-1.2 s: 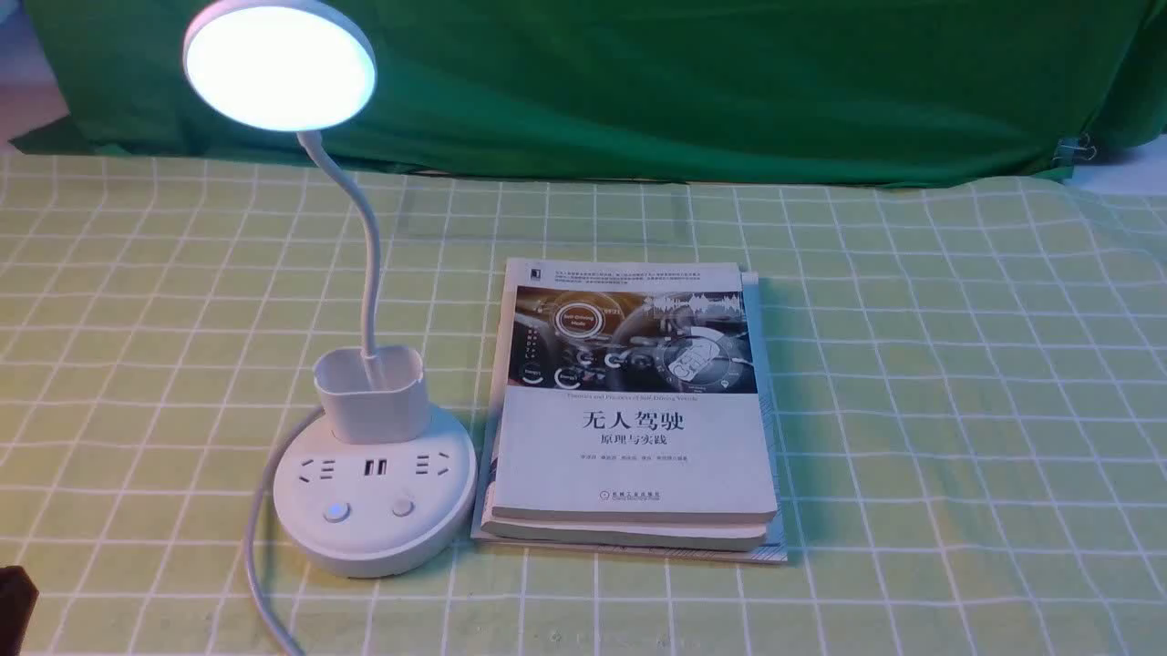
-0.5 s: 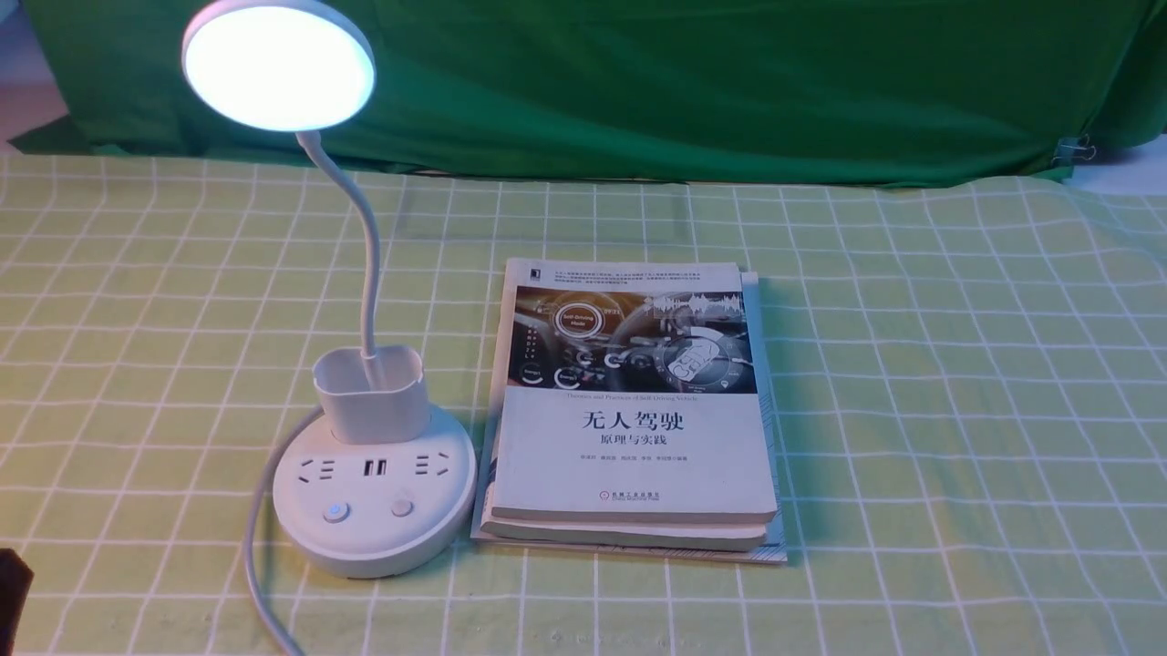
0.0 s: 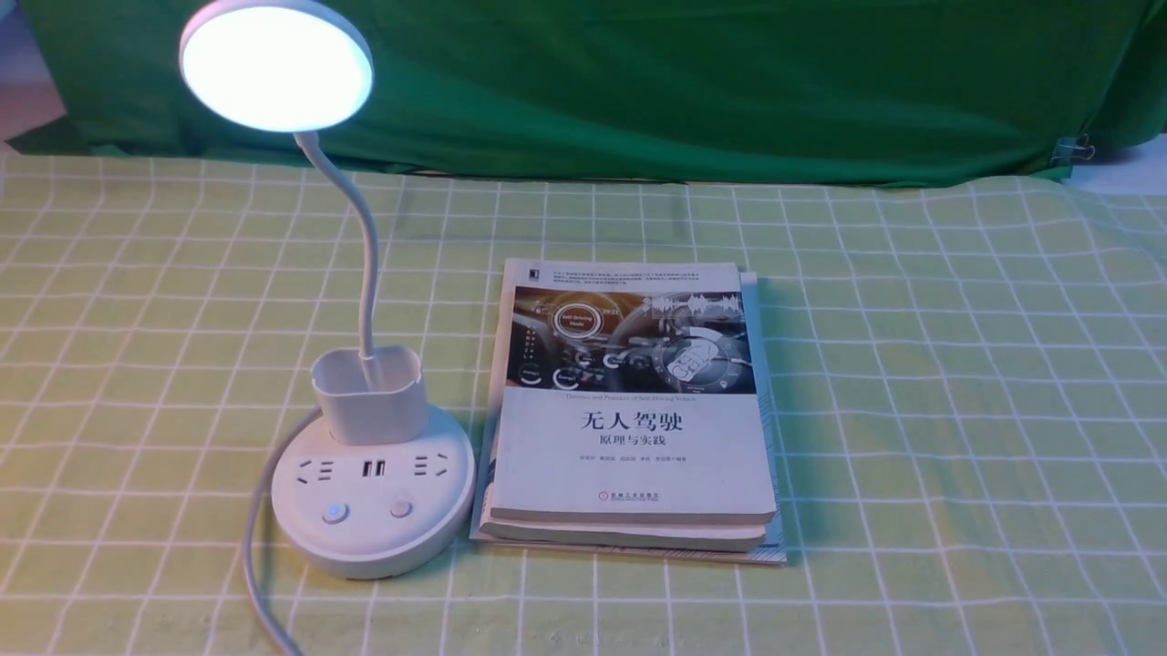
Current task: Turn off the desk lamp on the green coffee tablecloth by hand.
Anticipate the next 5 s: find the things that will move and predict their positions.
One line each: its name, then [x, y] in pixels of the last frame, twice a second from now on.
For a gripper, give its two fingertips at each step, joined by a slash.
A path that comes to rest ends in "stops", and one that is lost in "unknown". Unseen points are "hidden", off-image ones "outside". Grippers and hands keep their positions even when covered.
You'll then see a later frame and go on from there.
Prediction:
robot's left gripper: outside [184, 556]/[185, 556] [372, 526]/[372, 526] [410, 502]/[410, 502] [415, 510]/[415, 510] [410, 498]/[410, 498] [409, 503]/[409, 503] [404, 486]/[404, 486] [281, 443]/[281, 443] [231, 448]/[231, 448] [12, 446]/[12, 446]

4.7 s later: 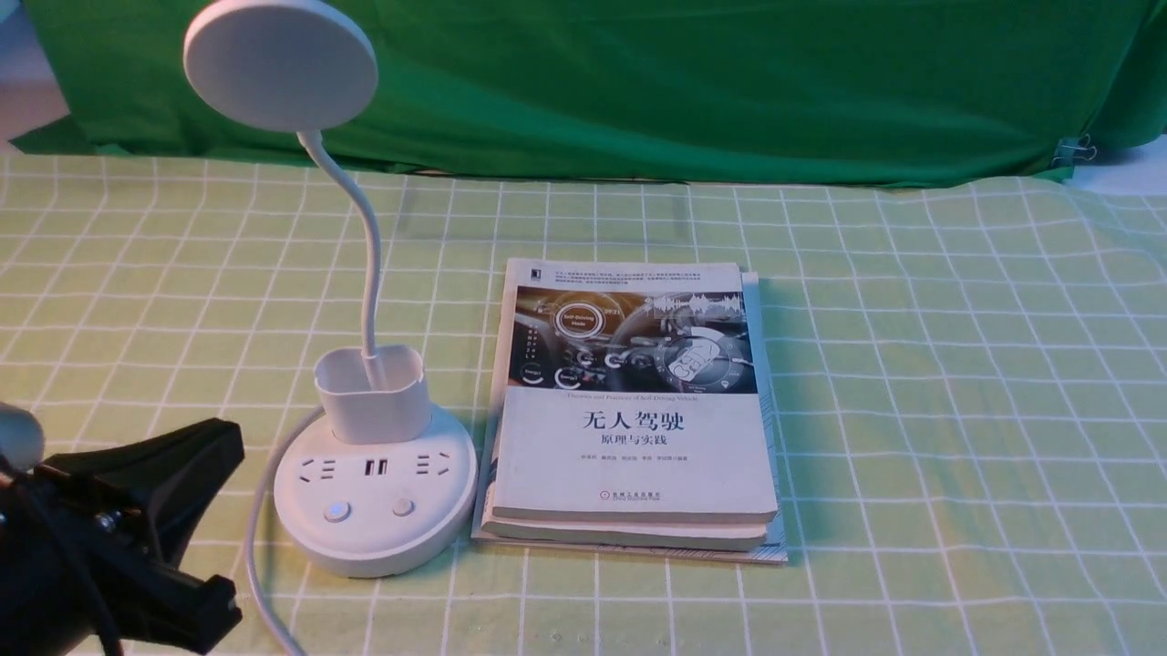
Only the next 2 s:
robot's left gripper: [222, 442]/[222, 442] outside outside stops

